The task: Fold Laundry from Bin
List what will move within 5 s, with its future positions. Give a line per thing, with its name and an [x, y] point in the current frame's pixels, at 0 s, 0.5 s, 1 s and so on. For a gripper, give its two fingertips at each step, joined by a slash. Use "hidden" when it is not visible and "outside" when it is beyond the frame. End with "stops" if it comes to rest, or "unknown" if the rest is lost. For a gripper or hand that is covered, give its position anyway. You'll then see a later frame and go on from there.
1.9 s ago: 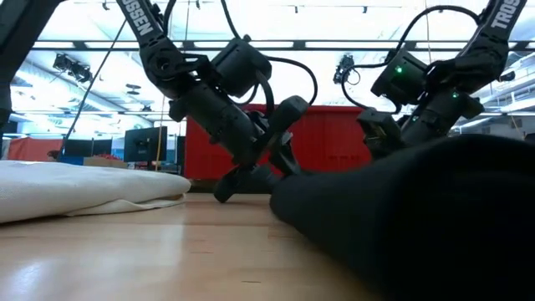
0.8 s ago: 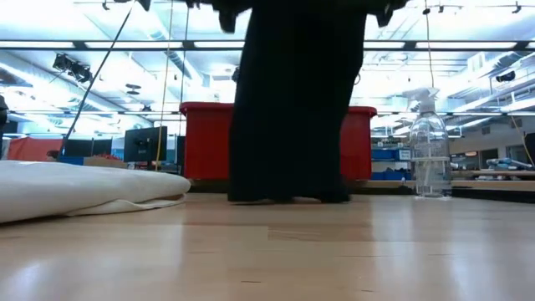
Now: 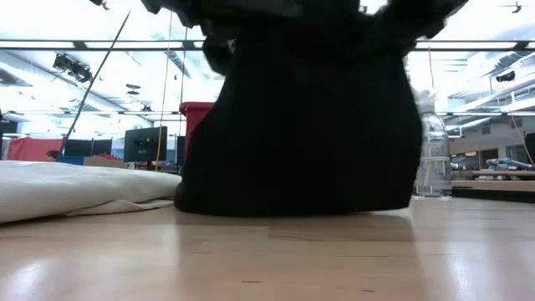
black folded garment: [301, 125] [254, 166] [237, 179] [235, 179] [288, 181] [366, 181] [386, 181] [381, 181] stops
robot's left gripper: [297, 23]/[297, 20] [191, 161]/[192, 161] [187, 171]/[201, 167] [190, 122]/[205, 113] [193, 108]/[205, 99] [218, 100]/[227, 90] [224, 76]/[231, 68] [231, 76]/[237, 70] [236, 99]/[242, 96] [227, 115]/[233, 113] [209, 128]/[215, 126]
robot's right gripper: [353, 59]/[352, 61] [286, 160]/[286, 162] [275, 134]/[284, 152] [250, 134]/[252, 146] [288, 206]/[288, 206] [372, 198]/[372, 198] [384, 184]/[384, 184] [322, 84]/[325, 89] [308, 55]/[316, 64] [300, 71]/[308, 80] [313, 82]/[323, 86]

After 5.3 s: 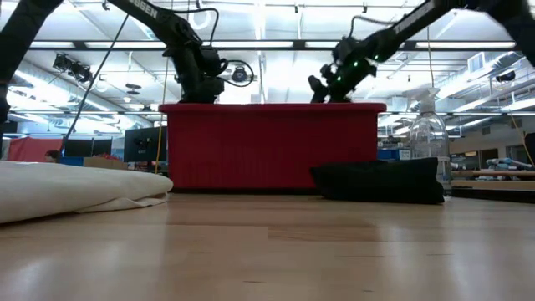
gray cargo shorts: hidden hidden hidden [297, 100] [306, 46] [349, 48] [330, 117] [318, 137] [308, 152] [312, 152] [331, 153]
robot's left gripper: [206, 130]/[211, 127] [216, 117]/[222, 115] [223, 85]/[229, 83] [217, 64]/[224, 61] [217, 55]/[223, 49] outside outside outside [140, 32]/[97, 16] [160, 51]/[118, 73] [178, 115]/[147, 140]
robot's right gripper: [307, 107]/[317, 113] [299, 141]/[312, 146] [306, 147]/[308, 147] [306, 63]/[307, 64] outside outside outside [298, 87]/[312, 110] outside/[345, 2] outside outside

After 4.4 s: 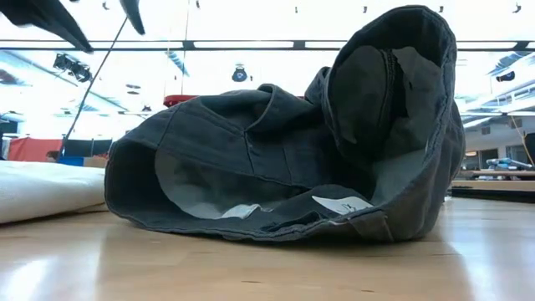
gray cargo shorts: [308, 152] [327, 153] [347, 154] [344, 150] [335, 132] [339, 118] [329, 99] [303, 96] [293, 107] [303, 134] [309, 149]
robot's left gripper: [143, 34]/[94, 52] [168, 113]/[135, 136] [167, 233]/[148, 242] [206, 138]/[205, 139] outside outside outside outside outside [127, 21]/[127, 21] [119, 72]/[119, 72]
robot's right gripper: outside outside outside outside outside [456, 142]/[457, 137] [463, 28]/[464, 28] outside outside outside [426, 42]/[429, 68]

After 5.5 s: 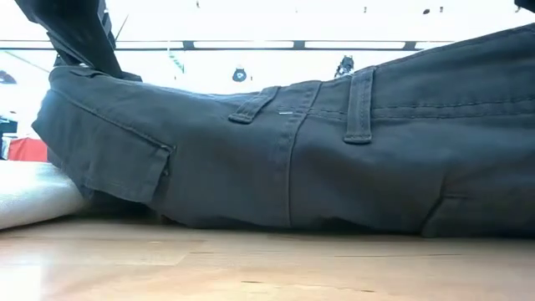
gray cargo shorts: [309, 150] [305, 154] [298, 158] [305, 105] [303, 92] [292, 91] [276, 83] [284, 81] [304, 96] [299, 93] [293, 90]
robot's left gripper: [120, 80]/[120, 80] [114, 81]/[114, 81] [117, 73]/[117, 73] outside outside outside outside outside outside outside outside

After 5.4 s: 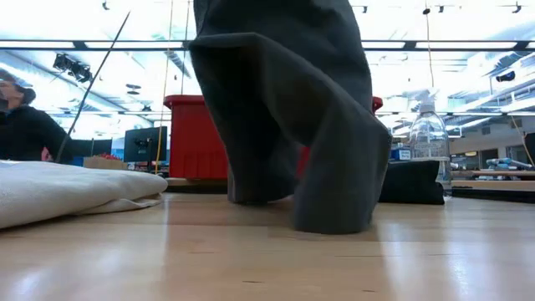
gray cargo shorts: [288, 88] [283, 88] [278, 88] [276, 88] [285, 89] [287, 88] [307, 83] [321, 93] [319, 94] stops

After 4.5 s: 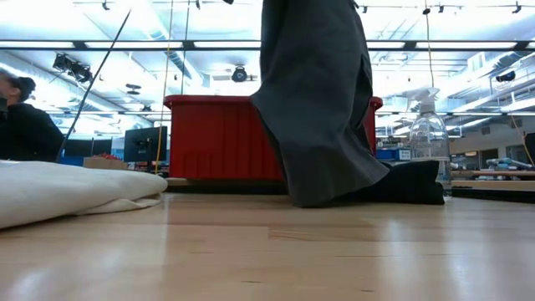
gray cargo shorts: [318, 94] [315, 95] [313, 96] [313, 97] [314, 97] [315, 95] [316, 90] [296, 95] [286, 98] [280, 98] [291, 104]
robot's left gripper: outside outside [293, 2]/outside [301, 5]/outside [303, 4]/outside outside outside outside outside outside outside

